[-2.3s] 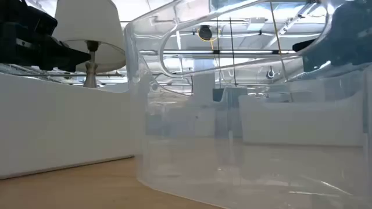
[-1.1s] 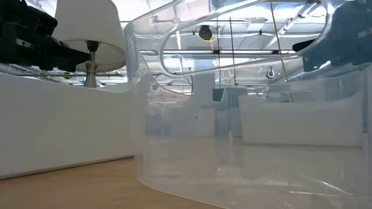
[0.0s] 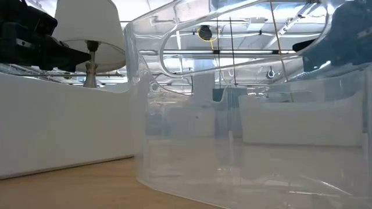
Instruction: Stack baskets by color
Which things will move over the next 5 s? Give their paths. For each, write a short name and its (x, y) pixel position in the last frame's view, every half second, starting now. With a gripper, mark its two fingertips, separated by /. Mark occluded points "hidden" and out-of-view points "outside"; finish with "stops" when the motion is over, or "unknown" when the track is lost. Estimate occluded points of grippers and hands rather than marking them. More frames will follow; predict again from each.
robot's left gripper: (90, 58)/(90, 58) (90, 58)/(90, 58) (91, 49)/(90, 48) (88, 24)/(88, 24) outside outside outside outside outside outside outside
robot's right gripper: (296, 56)/(296, 56) (296, 56)/(296, 56) (296, 55)/(296, 56) (296, 55)/(296, 56) (296, 55)/(296, 55) (296, 55)/(296, 55) (296, 55)/(296, 55) (295, 20)/(295, 20) outside outside outside

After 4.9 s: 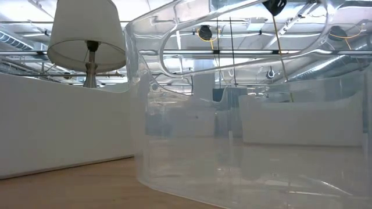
white plastic basket: (69, 124) (69, 124) (69, 124) (72, 81) (78, 41) (97, 23) (110, 26) (106, 31) (109, 33) (137, 37) (177, 36)

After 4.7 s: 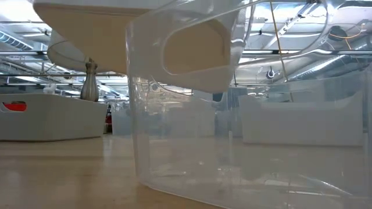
white plastic basket: (150, 37) (195, 36) (214, 51) (216, 45) (227, 44) (209, 37) (179, 26) (183, 20) (194, 21) (204, 28) (208, 38)
robot's right gripper: outside outside (205, 23)/(205, 23) (211, 6)/(210, 7) (223, 1)/(223, 2) outside outside outside outside (251, 2)/(251, 2) (235, 18)/(235, 18)

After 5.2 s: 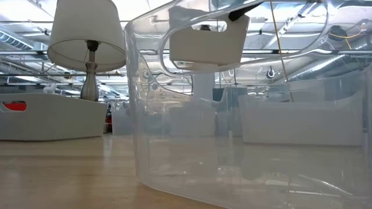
white plastic basket: (208, 41) (211, 46) (213, 50) (207, 48) (200, 47) (195, 42) (192, 26) (197, 51) (195, 71) (194, 83) (195, 88)
robot's left gripper: outside (189, 24)/(188, 22) (190, 37)/(189, 37) (186, 41)/(186, 41) (181, 49)/(181, 49) (177, 33)/(177, 33) (177, 24)/(177, 24) (181, 44)/(181, 44) (180, 63)/(179, 63) (176, 77)/(176, 77) (178, 84)/(178, 84)
robot's right gripper: (234, 20)/(234, 20) (236, 22)/(236, 22) (237, 23)/(237, 23) (237, 9)/(233, 11) outside outside outside outside outside outside outside

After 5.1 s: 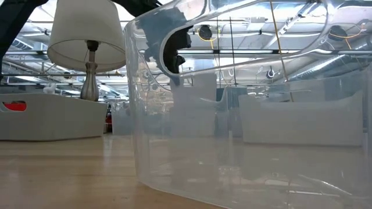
white plastic basket: (195, 89) (193, 90) (192, 93) (192, 95) (192, 96) (192, 103) (191, 114) stops
robot's left gripper: (178, 84)/(178, 84) (176, 86)/(175, 86) (177, 89)/(176, 89) (176, 89)/(176, 89) (177, 89)/(176, 89) (182, 88)/(179, 88) (180, 76)/(179, 75) (187, 85)/(186, 85) (177, 104)/(177, 104) (176, 107)/(176, 107) (177, 73)/(177, 73)

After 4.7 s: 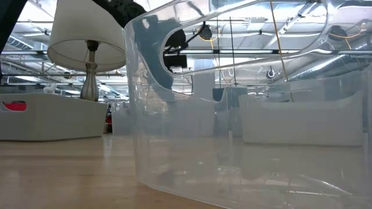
robot's left gripper: (174, 105)/(174, 105) (177, 51)/(177, 50) (156, 56)/(156, 56) (152, 55)/(151, 55) (157, 51)/(157, 50) (162, 53)/(161, 52) (166, 53)/(166, 53) (166, 53)/(165, 52) (166, 53)/(165, 52) (169, 51)/(169, 50) (171, 49)/(171, 48)

